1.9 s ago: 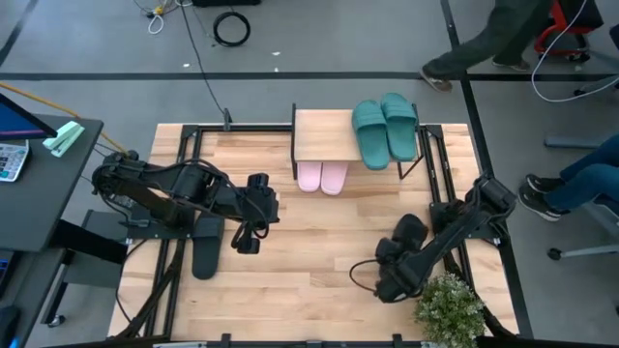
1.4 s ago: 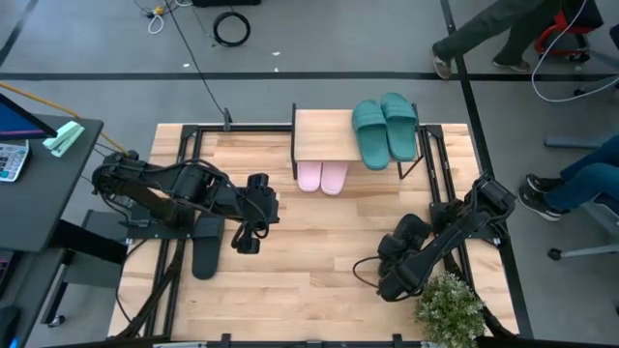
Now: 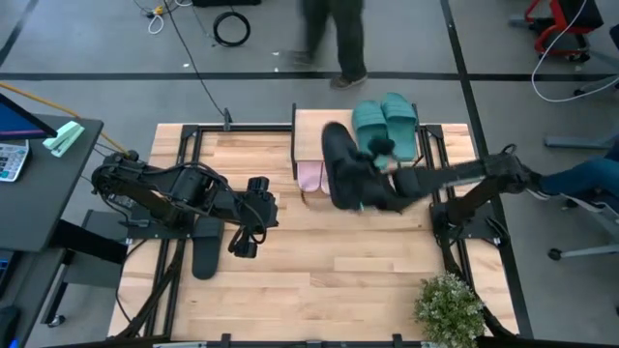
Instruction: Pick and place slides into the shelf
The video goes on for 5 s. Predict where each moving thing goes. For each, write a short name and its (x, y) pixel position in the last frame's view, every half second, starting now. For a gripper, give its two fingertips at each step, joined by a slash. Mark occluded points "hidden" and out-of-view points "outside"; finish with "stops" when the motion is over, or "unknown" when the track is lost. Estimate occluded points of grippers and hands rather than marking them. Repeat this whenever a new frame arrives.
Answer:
black slide sandal: (341, 166) (333, 130) (338, 130) (341, 132) (340, 137) stops
black slide sandal: (207, 245) (207, 245) (207, 245) (207, 245) (207, 245) (207, 245) (207, 245) (207, 244) (208, 242) (210, 235) (250, 204)
robot's left gripper: (277, 224)/(277, 226) (277, 224)/(277, 226) (277, 224)/(277, 226) (277, 225)/(277, 225) (277, 225)/(277, 225) (277, 225)/(277, 225) (241, 221)/(242, 224) (215, 232)/(216, 241) (207, 227)/(209, 241) (203, 215)/(206, 224) (230, 217)/(231, 218)
robot's right gripper: (348, 149)/(349, 148) (336, 116)/(337, 116) (350, 116)/(350, 115) (351, 121)/(353, 118) (348, 126)/(351, 118) (349, 139)/(353, 131) (348, 201)/(351, 192) (352, 263)/(353, 252) (350, 272)/(352, 262) (347, 264)/(350, 254) (345, 258)/(349, 248)

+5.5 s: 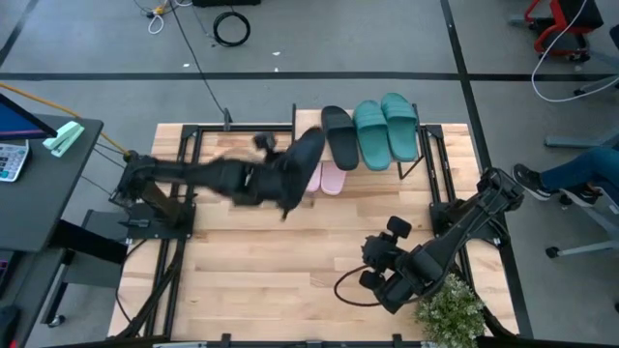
black slide sandal: (301, 167) (314, 131) (314, 133) (307, 130) (304, 132) (309, 138) (312, 144) (312, 144) (312, 143) (310, 135) (310, 134)
robot's left gripper: (291, 154)/(292, 155) (308, 118)/(308, 118) (306, 117)/(307, 118) (299, 114)/(299, 115) (301, 120)/(301, 121) (314, 119)/(318, 127) (316, 122)/(320, 134) (311, 169)/(313, 174) (314, 186)/(314, 187) (316, 171)/(316, 172) (318, 178)/(318, 179)
robot's right gripper: (362, 245)/(366, 238) (366, 249)/(369, 242) (366, 250)/(370, 242) (366, 250)/(370, 242) (366, 250)/(370, 242) (366, 250)/(370, 242) (366, 250)/(370, 243) (372, 261)/(375, 254) (397, 279)/(397, 278) (403, 280)/(403, 279) (402, 280)/(403, 279)

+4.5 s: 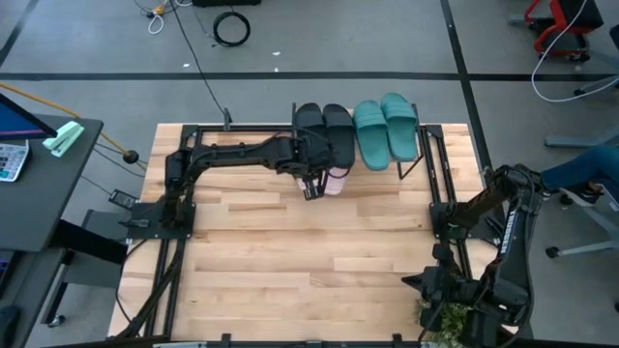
robot's left gripper: (316, 171)/(316, 172) (318, 178)/(318, 179) (305, 223)/(305, 225) (280, 223)/(280, 224) (214, 164)/(214, 166) (226, 192)/(225, 194) (238, 214)/(238, 215) (241, 219)/(241, 221) stops
robot's right gripper: (403, 280)/(403, 279) (402, 280)/(403, 279) (402, 280)/(402, 279) (401, 277)/(401, 275) (396, 207)/(397, 206) (381, 225)/(381, 223) (378, 224)/(377, 223) stops

